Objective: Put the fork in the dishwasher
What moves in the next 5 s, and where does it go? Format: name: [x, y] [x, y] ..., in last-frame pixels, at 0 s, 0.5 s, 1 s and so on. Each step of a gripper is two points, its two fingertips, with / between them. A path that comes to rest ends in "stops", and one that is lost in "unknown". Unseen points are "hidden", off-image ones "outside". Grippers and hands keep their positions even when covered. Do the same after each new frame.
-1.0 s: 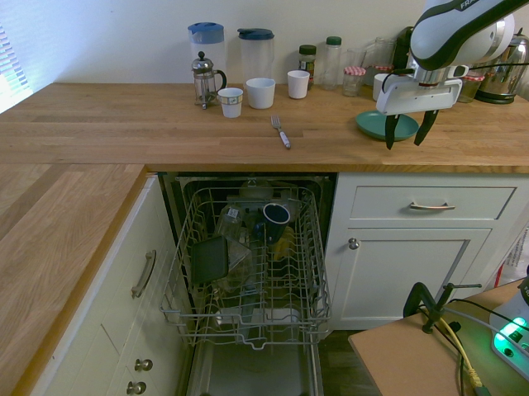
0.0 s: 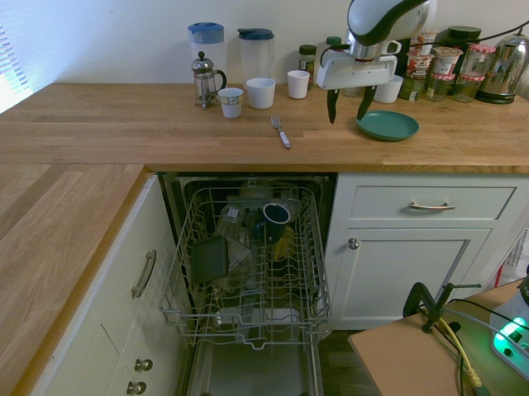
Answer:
white-handled fork: [281, 132] [281, 132] [281, 132] [281, 132] [281, 132] [281, 132] [281, 132] [282, 130] [284, 120] [288, 129] [283, 146]
robot gripper: [332, 124]/[359, 120] [294, 122]/[321, 119] [283, 126]/[311, 123] [275, 131]/[303, 128] [268, 135]/[296, 133] [269, 133]/[289, 133] [274, 133]/[284, 132] [280, 130]/[285, 130] [283, 119]/[287, 119] [286, 129]/[292, 129] [280, 146]/[285, 146]

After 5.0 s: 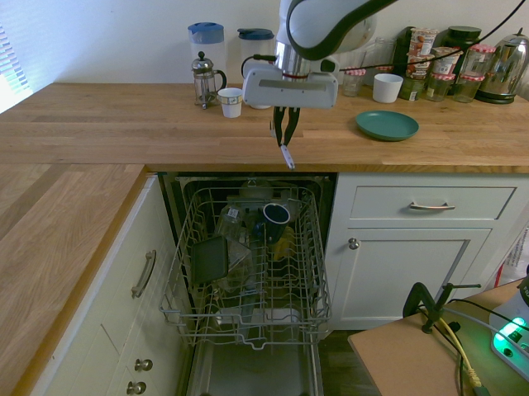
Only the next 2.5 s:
white-handled fork: [283, 146] [290, 220] [293, 249] [288, 268] [284, 270] [274, 286]
robot gripper: [280, 146]/[285, 146] [286, 215]/[293, 215] [291, 244]/[297, 244] [286, 264]/[291, 265] [281, 263]/[289, 264] [272, 260]/[291, 262]

